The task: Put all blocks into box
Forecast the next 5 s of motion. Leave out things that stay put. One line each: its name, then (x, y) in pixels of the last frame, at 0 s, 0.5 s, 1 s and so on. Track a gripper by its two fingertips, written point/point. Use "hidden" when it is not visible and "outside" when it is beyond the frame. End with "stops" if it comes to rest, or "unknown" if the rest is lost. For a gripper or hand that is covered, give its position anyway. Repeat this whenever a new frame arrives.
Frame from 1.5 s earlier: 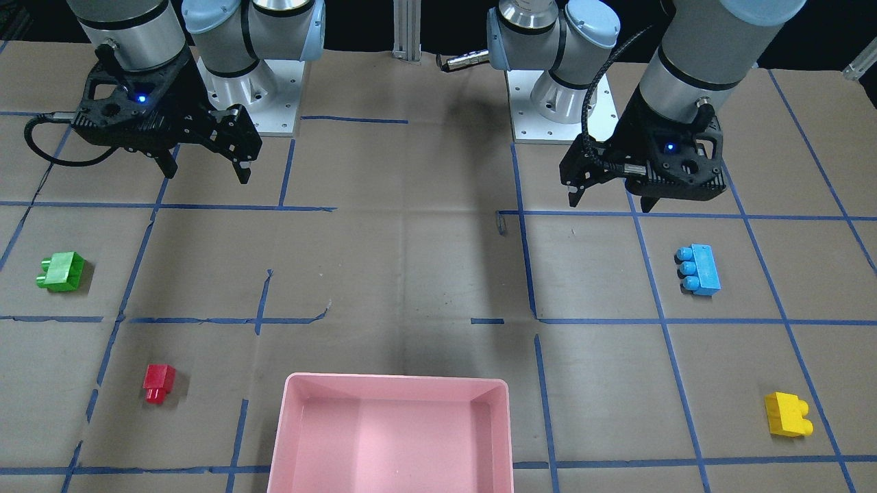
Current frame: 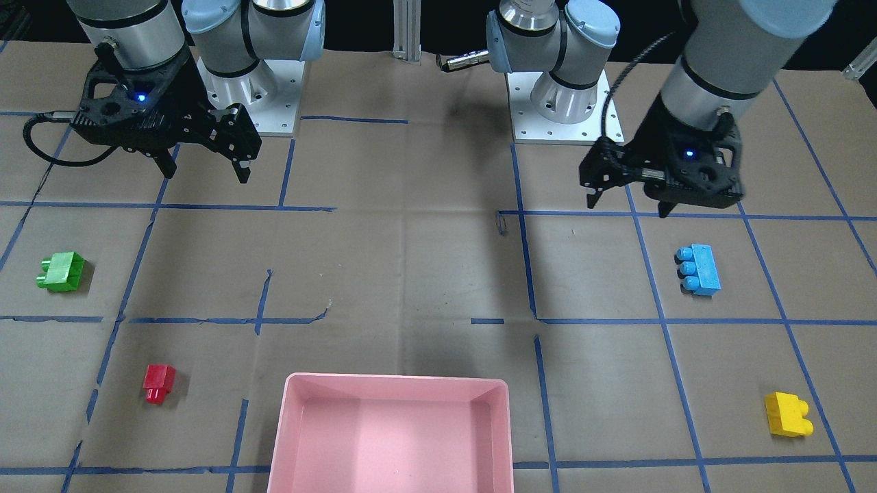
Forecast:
blue block: (699, 270) (699, 270) (699, 270) (699, 270) (699, 270) (699, 270) (699, 270) (699, 270) (701, 270) (708, 271) (720, 272)
robot's left gripper: (658, 213)/(594, 205) (746, 208)/(688, 197) (777, 194)/(727, 185) (785, 210)/(735, 203) (758, 239)/(712, 235) (737, 260)/(694, 256) (723, 275)/(681, 270) (721, 281)/(680, 277) (716, 284)/(681, 281) (706, 286)/(695, 285) (714, 293)/(707, 292)
robot's right gripper: (244, 181)/(177, 176) (235, 182)/(167, 179) (147, 189)/(73, 187) (22, 176)/outside outside (38, 268)/outside (70, 271)/(16, 273) (78, 271)/(26, 274) (82, 267)/(32, 270) (81, 268)/(32, 272) (83, 271)/(39, 274)

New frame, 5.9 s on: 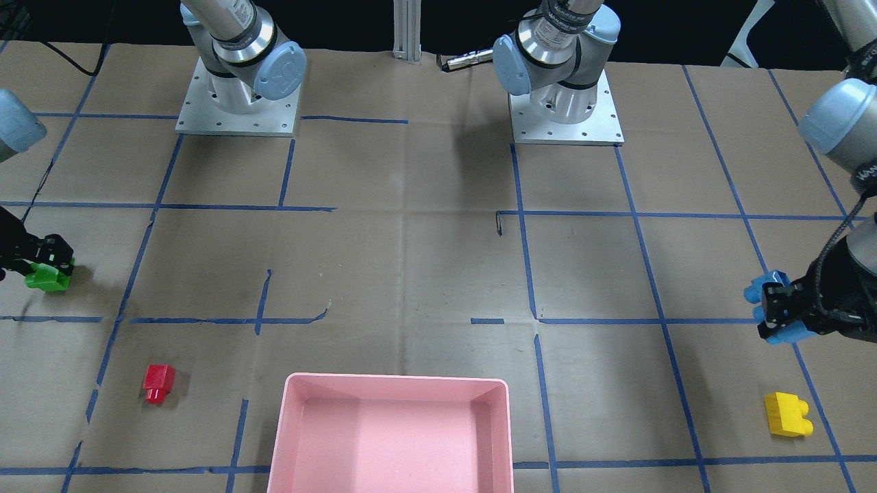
green block: (48, 275) (12, 305) (38, 340) (97, 377) (195, 408) (294, 438) (392, 468) (400, 476) stops
blue block: (778, 308) (642, 388) (546, 443) (471, 485) (470, 481) (471, 476) stops
robot's left gripper: (767, 350)/(758, 348) (662, 426)/(652, 426) (504, 475)/(494, 476) (474, 478)/(452, 481) (507, 466)/(441, 476) (627, 437)/(559, 445) (760, 411)/(695, 412) (835, 407)/(770, 403) (862, 434)/(802, 420) (822, 448)/(771, 434) (822, 437)/(772, 423)
robot's right gripper: (55, 276)/(20, 278) (3, 307)/outside (28, 356)/outside (126, 371)/(77, 387) (257, 394)/(210, 407) (359, 431)/(312, 442) (385, 432)/(315, 448) (357, 427)/(288, 441) (229, 387)/(159, 397) (185, 372)/(124, 378) (186, 376)/(131, 380)

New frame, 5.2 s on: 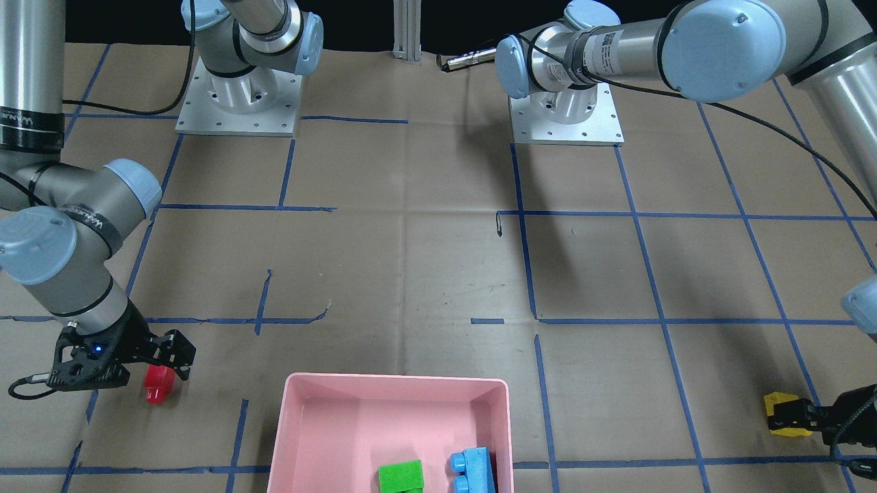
red block: (159, 383) (159, 383) (136, 400) (162, 415) (212, 420) (260, 420) (309, 419) stops
yellow block: (788, 415) (788, 415) (790, 413) (819, 417) (776, 423) (683, 430) (591, 437) (500, 459) (458, 465) (448, 460) (438, 455)
robot's left gripper: (820, 434)/(770, 420) (805, 423)/(761, 411) (802, 421)/(771, 412) (829, 427)/(794, 418) (866, 422)/(822, 411) (773, 424)/(727, 419) (610, 432)/(564, 437) (495, 453)/(451, 460) (463, 451)/(414, 459) (500, 435)/(431, 444) (601, 361)/(530, 363)
robot's right gripper: (190, 375)/(136, 379) (183, 377)/(149, 380) (165, 386)/(144, 388) (157, 410)/(130, 415) (303, 400)/(279, 408) (361, 424)/(328, 435) (371, 432)/(305, 456) (311, 437)/(243, 455) (251, 349)/(190, 355) (251, 231)/(191, 236) (259, 169)/(193, 177)

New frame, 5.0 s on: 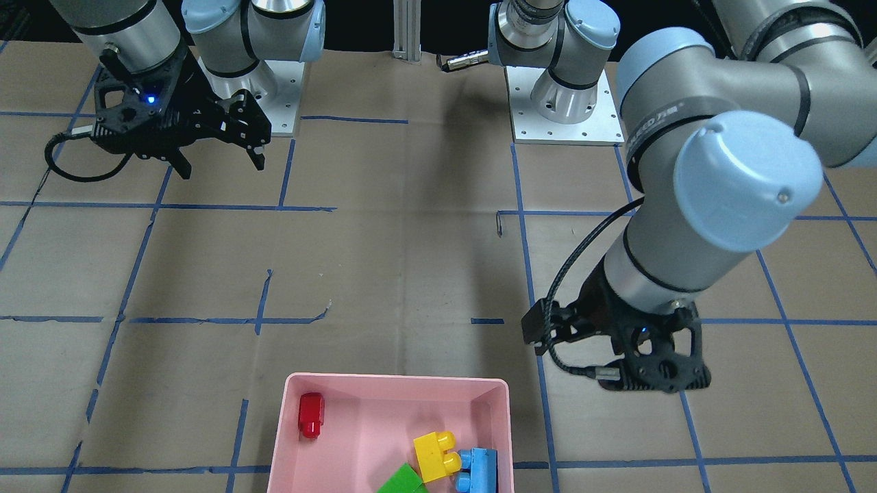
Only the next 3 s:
robot's left gripper: (606, 351)/(536, 352) (623, 236)/(558, 234) (619, 211)/(555, 208) (623, 208)/(559, 205) (632, 209)/(568, 207) stops
robot's right gripper: (260, 168)/(193, 175) (272, 164)/(205, 165) (269, 169)/(201, 167) (255, 174)/(186, 168) (257, 182)/(189, 176) (256, 184)/(189, 178) (257, 190)/(190, 184)

